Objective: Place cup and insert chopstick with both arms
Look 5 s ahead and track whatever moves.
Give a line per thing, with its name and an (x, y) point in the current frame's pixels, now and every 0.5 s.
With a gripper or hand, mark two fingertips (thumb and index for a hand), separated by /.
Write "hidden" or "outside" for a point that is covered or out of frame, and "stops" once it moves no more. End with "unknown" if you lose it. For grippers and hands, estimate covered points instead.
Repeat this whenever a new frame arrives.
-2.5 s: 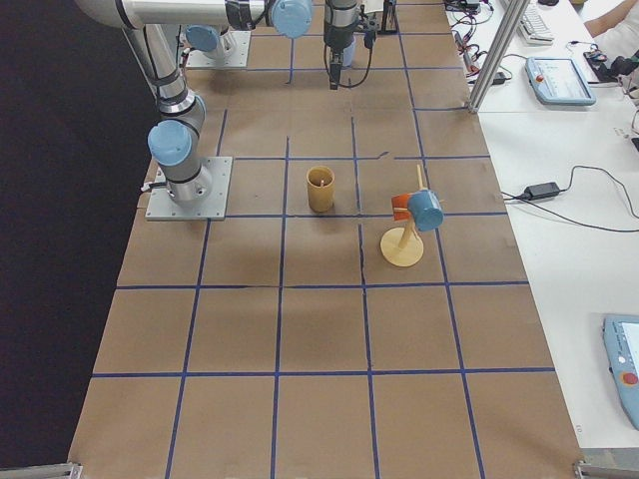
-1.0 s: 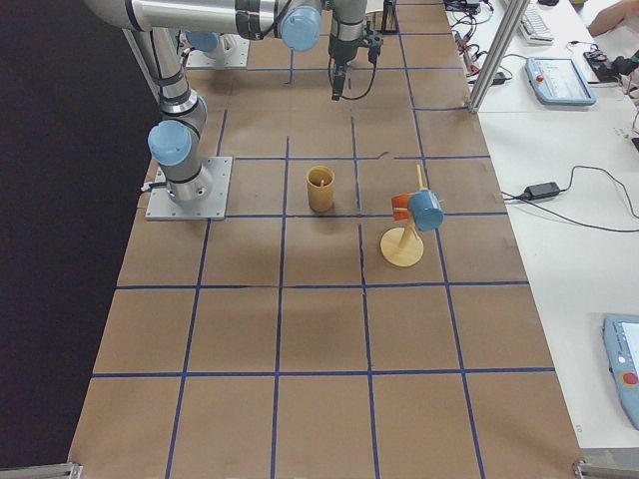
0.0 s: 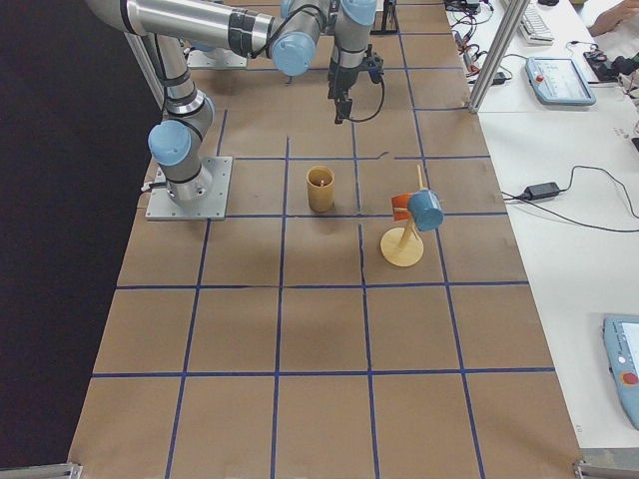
light blue cup: hidden hidden hidden (345, 49) (346, 49) (346, 48) (346, 49) (348, 64) (353, 85) (355, 95) (355, 96)
human hand: outside (629, 35)/(624, 43) (627, 40)/(621, 48) (625, 49)/(616, 56) (625, 49)/(615, 58) (626, 46)/(616, 58) stops
robot's left gripper: (345, 6)/(344, 18) (343, 11)/(343, 23) (339, 21)/(340, 33) (341, 31)/(341, 43) (345, 35)/(345, 45) (344, 40)/(344, 41) (343, 36)/(343, 37) (344, 52)/(345, 53) (352, 76)/(352, 77) (351, 85)/(352, 88) (352, 75)/(354, 87)
robot's right gripper: (331, 99)/(337, 122) (324, 112)/(337, 133) (327, 126)/(341, 148) (334, 136)/(353, 159) (333, 145)/(358, 163) (329, 150)/(356, 165) (323, 157)/(350, 169) (317, 164)/(345, 174) (314, 169)/(342, 179) (314, 172)/(341, 183) (313, 175)/(337, 184)

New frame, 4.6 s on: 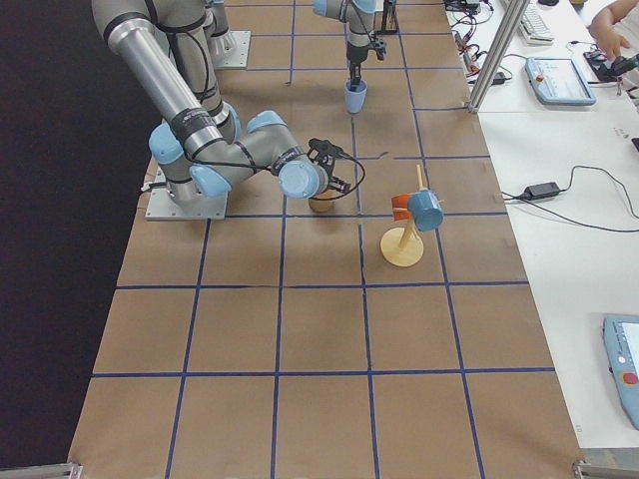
tan wooden cup: (321, 189) (321, 189) (321, 189) (320, 190) (320, 192) (323, 191) (329, 189) (333, 188) stops
pink chopstick: hidden hidden hidden hidden hidden hidden hidden (341, 172) (348, 140) (354, 108) (359, 80)
human hand: (628, 47)/(616, 58) (625, 41)/(616, 54) (622, 36)/(615, 51) (616, 36)/(610, 50) (610, 37)/(604, 50) (614, 35)/(606, 49) (624, 32)/(614, 48) (632, 29)/(621, 48) (633, 29)/(624, 47) stops
robot's left gripper: (350, 84)/(351, 89) (353, 69)/(355, 82) (353, 27)/(354, 40) outside/(344, 7) outside outside stops
robot's right gripper: (314, 172)/(341, 183) (314, 176)/(335, 184) (317, 182)/(323, 185) (316, 185)/(319, 187) (320, 184)/(322, 186) (331, 179)/(333, 181) (336, 164)/(338, 166) (339, 147)/(341, 150) (349, 118)/(351, 120) (354, 83)/(355, 85) (360, 61)/(362, 64)

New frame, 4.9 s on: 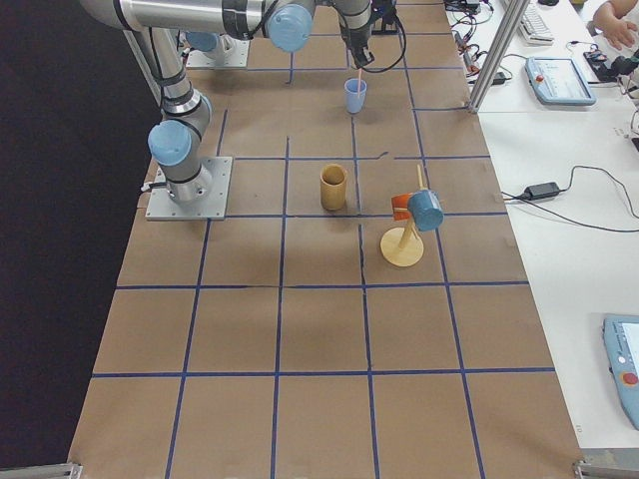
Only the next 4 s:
pink chopstick: (359, 82) (358, 74) (356, 67) (358, 69) (361, 75) (362, 81) (361, 88) stops
human hand: (635, 29)/(630, 45) (629, 32)/(621, 47) (622, 34)/(612, 49) (625, 32)/(616, 45) (632, 27)/(625, 39) (633, 24)/(630, 36) (624, 24)/(627, 40) (617, 25)/(621, 43) (610, 27)/(612, 46)
robot's right gripper: (358, 64)/(360, 66) (361, 61)/(362, 63) (356, 49)/(357, 51) (355, 52)/(355, 54) (357, 59)/(358, 61) (366, 48)/(371, 63) (372, 61)/(376, 81) (356, 72)/(356, 92) (346, 70)/(343, 91)

